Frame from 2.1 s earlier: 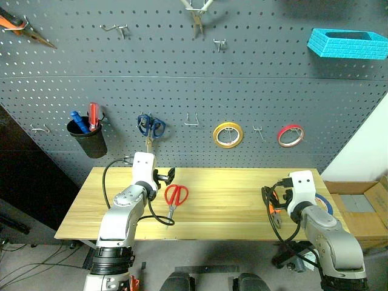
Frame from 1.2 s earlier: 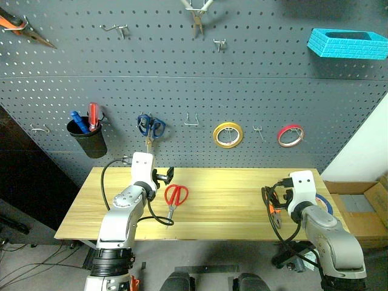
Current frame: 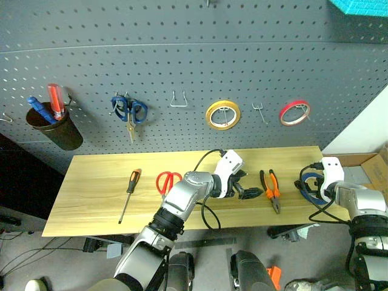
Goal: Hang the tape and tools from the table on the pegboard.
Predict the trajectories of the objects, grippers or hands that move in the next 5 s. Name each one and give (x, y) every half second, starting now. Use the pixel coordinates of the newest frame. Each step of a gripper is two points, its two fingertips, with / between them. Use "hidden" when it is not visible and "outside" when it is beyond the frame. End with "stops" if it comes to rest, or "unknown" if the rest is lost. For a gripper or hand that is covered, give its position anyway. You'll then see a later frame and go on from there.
blue tape roll: (315, 189) (316, 181) (312, 181) (315, 181) (299, 153) (276, 128) (255, 120) (257, 120) (257, 118) (256, 117) (257, 122)
orange and black pliers: (272, 190) (273, 184) (273, 184) (277, 187) (270, 193) (266, 196) stops
red scissors: (167, 190) (166, 183) (166, 182) (169, 184) (169, 194) stops
black and orange screwdriver: (130, 193) (127, 186) (127, 186) (132, 186) (133, 197) hidden hidden hidden hidden hidden hidden
left gripper: (247, 173)/(264, 191) (260, 169)/(277, 189) (261, 163)/(279, 182) (255, 167)/(271, 187) (226, 147)/(246, 163) (217, 134)/(238, 148) (218, 127)/(239, 139) stops
right gripper: (295, 183)/(324, 181) (291, 178)/(320, 177) (295, 179)/(313, 178) (304, 184)/(310, 183) (278, 163)/(287, 159) (257, 142)/(266, 138) (242, 134)/(249, 130) (242, 134)/(250, 129) (241, 132)/(250, 127) (240, 130)/(249, 124) (242, 135)/(251, 131)

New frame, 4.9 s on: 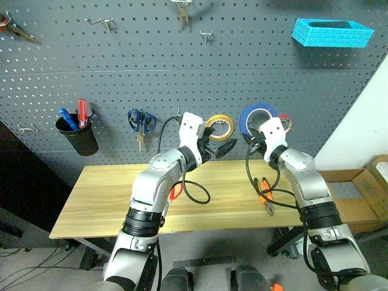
blue tape roll: (259, 121) (252, 127) (250, 128) (251, 125) (257, 112) (261, 107) (262, 108) (267, 111) (275, 120) (273, 126) (272, 123)
orange and black pliers: (265, 196) (265, 195) (266, 195) (267, 193) (270, 186) (271, 183) (270, 182) (240, 153) (197, 88) (196, 52) (200, 50)
red scissors: (170, 196) (170, 196) (170, 195) (169, 193) (167, 183) (168, 180) (169, 180) (173, 179) (181, 178) stops
black and orange screwdriver: hidden hidden hidden (136, 193) (130, 185) (131, 181) (131, 181) (136, 178) (144, 173) hidden hidden
left gripper: (215, 128)/(237, 139) (216, 126)/(238, 138) (214, 135)/(236, 147) (211, 160)/(232, 172) (208, 178)/(229, 191) (205, 180)/(225, 192) (202, 175)/(223, 187) (177, 163)/(203, 171) (150, 137)/(180, 141) (158, 116)/(187, 120) (163, 115)/(191, 119)
right gripper: (243, 134)/(252, 129) (237, 138)/(251, 133) (241, 149)/(263, 144) (257, 179)/(284, 173) (260, 171)/(287, 170) (259, 175)/(284, 174) (266, 181)/(275, 179) (237, 157)/(246, 154) (193, 99)/(204, 95) (191, 65)/(202, 61) (194, 63)/(205, 60)

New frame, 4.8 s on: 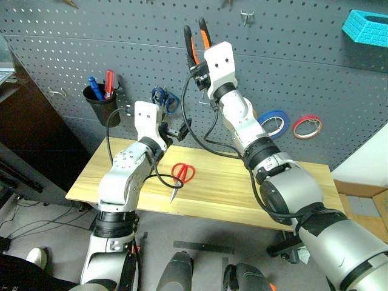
blue tape roll: (272, 125) (272, 120) (273, 115) (273, 110) (273, 110) (274, 110) (275, 109) (275, 108) (266, 106) (252, 104) (252, 104)
orange and black pliers: (200, 51) (201, 49) (201, 47) (202, 46) (199, 42) (196, 38) (199, 58) (201, 70) (191, 71) (173, 71) (173, 71)
red scissors: (181, 179) (179, 176) (177, 173) (176, 170) (176, 170) (176, 170) (177, 169) (176, 168) (170, 170) (161, 173) (161, 175)
black and orange screwdriver: hidden hidden hidden hidden hidden hidden hidden (139, 167) (133, 170) (124, 174) (124, 174)
left gripper: (163, 115)/(191, 119) (163, 116)/(191, 120) (164, 117)/(191, 121) (164, 118)/(191, 122) (162, 119)/(189, 123) (160, 120)/(188, 124) (159, 120)/(187, 125) (160, 137)/(189, 141) (154, 161)/(184, 164) (143, 184)/(173, 188) (149, 187)/(166, 189)
right gripper: (194, 64)/(204, 60) (195, 63)/(205, 59) (196, 61)/(206, 58) (197, 61)/(207, 58) (193, 56)/(204, 53) (190, 52)/(201, 49) (183, 56)/(203, 49) (192, 78)/(220, 71) (200, 138)/(222, 123) (202, 221)/(209, 189) (196, 210)/(204, 179)

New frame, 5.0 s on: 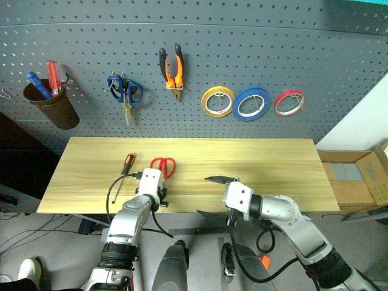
blue tape roll: (252, 104) (252, 104) (255, 105) (256, 117) (256, 121) (257, 121) (257, 121) (257, 121) (257, 121) (256, 120) (253, 118)
orange and black pliers: (173, 71) (173, 71) (178, 71) (187, 84) (190, 90) (190, 90) (191, 90) (191, 90) (191, 90) (189, 89) (185, 87)
red scissors: (161, 175) (160, 176) (156, 156) (128, 120) (128, 109) (136, 112) (140, 114) (160, 153) (175, 181) stops
black and orange screwdriver: (124, 174) (124, 174) (127, 173) (134, 178) (135, 179) (135, 179) (135, 179) (138, 179) stops
left gripper: (149, 187)/(166, 189) (156, 188)/(159, 189) (152, 173)/(156, 174) (131, 144)/(137, 144) (133, 132)/(138, 132) (139, 133)/(145, 133) (138, 131)/(145, 130) (131, 129)/(151, 128) (131, 141)/(161, 141) (147, 150)/(168, 156) (169, 153)/(171, 169)
right gripper: (196, 210)/(204, 179) (198, 204)/(206, 175) (201, 187)/(216, 160) (200, 174)/(217, 146) (200, 166)/(219, 139) (202, 164)/(220, 137) (202, 163)/(221, 137) (203, 166)/(222, 140) (204, 168)/(223, 143) (205, 169)/(224, 144) (206, 168)/(226, 144)

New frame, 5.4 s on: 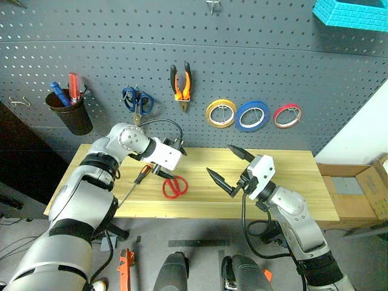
blue tape roll: (252, 116) (248, 112) (240, 109) (247, 110) (249, 110) (250, 110) (250, 110) (250, 110) (248, 109) (246, 109) (243, 109)
orange and black pliers: (182, 85) (174, 81) (164, 80) (172, 80) (174, 79) (175, 78) (176, 78) (175, 78) (173, 78) (169, 79) (166, 79)
red scissors: (173, 183) (169, 182) (164, 182) (169, 180) (169, 179) (170, 178) (173, 178) (177, 175) stops
black and orange screwdriver: (137, 182) (134, 181) hidden (131, 182) (132, 181) (133, 181) (133, 181) (133, 181) (131, 181) (129, 182) (127, 183)
left gripper: (187, 155)/(174, 178) (185, 157)/(174, 177) (170, 162)/(184, 179) (145, 189)/(175, 195) (144, 186)/(172, 192) (142, 184)/(170, 190) (151, 177)/(178, 183) (166, 174)/(192, 182) (175, 177)/(201, 186) (180, 180)/(206, 189) (184, 183)/(211, 192)
right gripper: (206, 168)/(227, 145) (210, 167)/(232, 147) (212, 168)/(234, 147) (210, 169)/(232, 148) (211, 170)/(233, 149) (212, 170)/(233, 149) (214, 170)/(235, 149) (215, 169)/(237, 147) (216, 167)/(237, 146) stops

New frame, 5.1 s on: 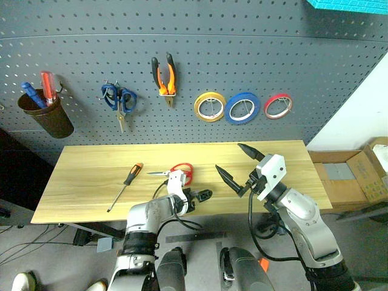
orange and black pliers: (166, 79) (169, 79) (172, 79) (172, 79) (172, 78) (172, 78) (169, 77) (167, 77) (167, 75) (165, 72) (164, 69)
left gripper: (185, 183)/(212, 193) (162, 181)/(189, 189) (152, 177)/(178, 185) (151, 173)/(175, 182) (153, 163)/(168, 178) (154, 154)/(162, 173) (162, 163)/(167, 178) (169, 166)/(172, 180) (172, 167)/(174, 176) (174, 166)/(175, 174) (174, 162)/(175, 176)
right gripper: (215, 165)/(238, 143) (214, 181)/(231, 156) (218, 198)/(230, 169) (223, 204)/(232, 175) (221, 201)/(232, 173) (219, 198)/(231, 170) stops

